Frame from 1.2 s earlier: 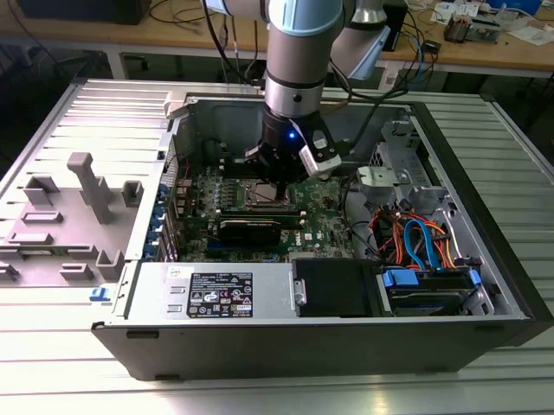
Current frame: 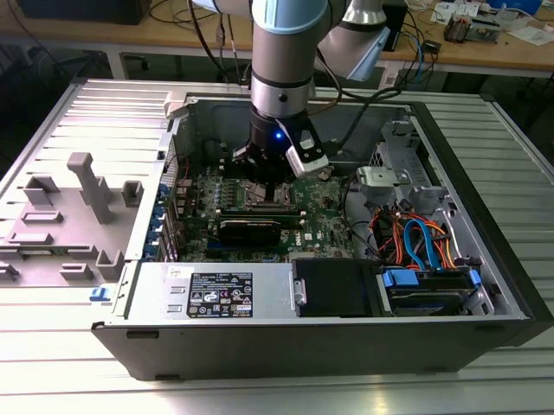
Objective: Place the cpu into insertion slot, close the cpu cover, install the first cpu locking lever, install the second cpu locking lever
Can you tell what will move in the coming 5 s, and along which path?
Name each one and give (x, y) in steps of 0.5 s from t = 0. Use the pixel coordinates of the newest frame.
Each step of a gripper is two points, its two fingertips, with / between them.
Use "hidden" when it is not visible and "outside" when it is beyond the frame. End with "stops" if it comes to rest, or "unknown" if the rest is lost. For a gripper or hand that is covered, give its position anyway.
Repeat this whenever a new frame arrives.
gripper: (272, 196)/(272, 196) (265, 198)/(264, 198) (264, 196)/(264, 196) (264, 195)/(264, 195) (260, 199)/(260, 199) (256, 199)/(256, 199) (253, 199)/(253, 199) stops

